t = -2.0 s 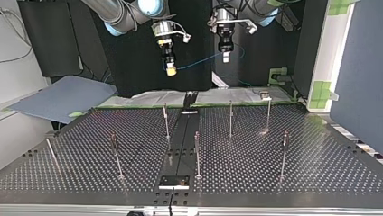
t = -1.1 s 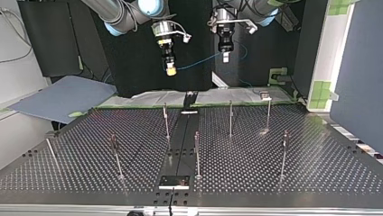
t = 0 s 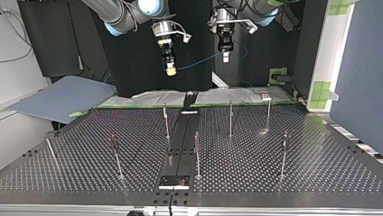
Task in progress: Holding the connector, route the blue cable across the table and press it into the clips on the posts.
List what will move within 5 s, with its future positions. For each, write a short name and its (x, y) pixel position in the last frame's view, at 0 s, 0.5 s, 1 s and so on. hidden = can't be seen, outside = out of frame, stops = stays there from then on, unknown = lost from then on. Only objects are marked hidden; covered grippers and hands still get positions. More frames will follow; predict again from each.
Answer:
blue cable with connector: (221, 55) (221, 55) (222, 56) (221, 56) (219, 59) (219, 59) (221, 61) (226, 70) (231, 79) (236, 83) (242, 87)
robot's left gripper: (226, 61) (226, 61) (226, 61) (226, 61) (222, 65) (221, 65) (221, 65) (225, 71) (239, 87) (253, 91) (273, 95)
robot's right gripper: (172, 71) (172, 71) (172, 71) (172, 71) (172, 72) (173, 72) (177, 75) (176, 78) (178, 80) (184, 90) (189, 98)

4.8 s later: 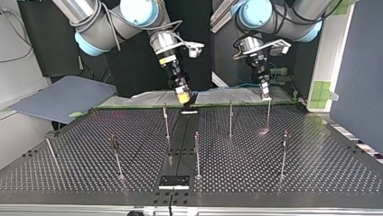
blue cable with connector: (239, 85) (245, 91) (251, 97) (258, 103) (266, 112) (272, 119) (274, 122) (275, 124) (276, 127) (276, 131) (275, 133)
robot's left gripper: (266, 93) (281, 99) (291, 107) (301, 123) (306, 131) (308, 140) (311, 144) (311, 152) (309, 158) stops
robot's right gripper: (186, 97) (196, 99) (199, 106) (206, 117) (213, 125) (217, 136) (217, 140) (219, 141) (218, 145) (219, 152) (219, 161)

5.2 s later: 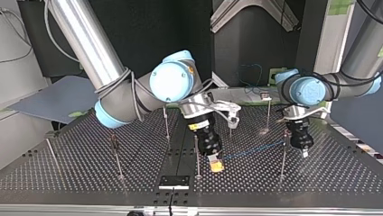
blue cable with connector: (275, 134) (276, 130) (276, 126) stops
robot's left gripper: (307, 157) (300, 148) (302, 141) (302, 132) (300, 126) (288, 116) (266, 105) (260, 111) (267, 117) (272, 127) (270, 135)
robot's right gripper: (218, 162) (223, 153) (224, 146) (220, 139) (219, 137) (217, 138) (212, 137) stops

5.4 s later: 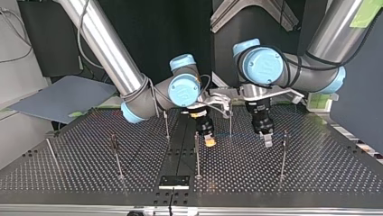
blue cable with connector: (273, 125) (273, 126) (273, 126) (272, 125) (268, 121) (267, 113) (267, 105) (264, 103) (264, 105) (262, 107) (259, 109)
robot's left gripper: (266, 142) (264, 145) (265, 145) (267, 138) (262, 128) (255, 118) (251, 101) (243, 102) (246, 107) (246, 111) (250, 120)
robot's right gripper: (210, 138) (210, 138) (209, 138) (209, 137) (203, 132) (204, 119) (203, 106) (198, 98) (195, 101) (196, 104) (189, 110)

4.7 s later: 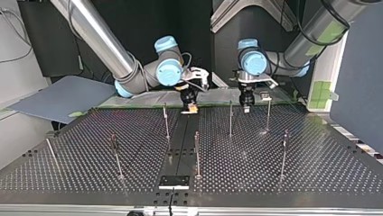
blue cable with connector: (261, 107) (257, 111) (255, 113) (256, 113) (257, 109) (258, 107) (259, 106) (257, 110) (256, 113) stops
robot's left gripper: (247, 112) (251, 125) (252, 130) (253, 127) (254, 116) (247, 102) (237, 99) (228, 102) (222, 104) (219, 107) (214, 113)
robot's right gripper: (193, 105) (186, 114) (181, 121) (183, 120) (188, 117) (189, 114) (188, 115) stops

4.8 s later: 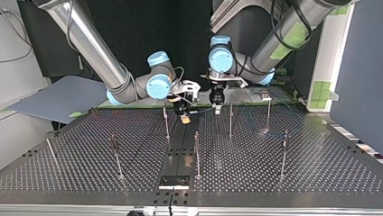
blue cable with connector: (254, 113) (253, 114) (253, 113) (253, 114) (252, 115) (251, 116) (249, 119) (249, 121) (248, 123) (247, 126) (244, 130)
robot's left gripper: (216, 111) (214, 115) (217, 116) (217, 115) (218, 119) (220, 124) (221, 134) (220, 142) (222, 146) (222, 156) (226, 165)
robot's right gripper: (187, 116) (187, 116) (187, 116) (186, 118) (183, 123) (177, 128) (167, 135) (166, 135) (168, 134) (162, 140) (151, 148)

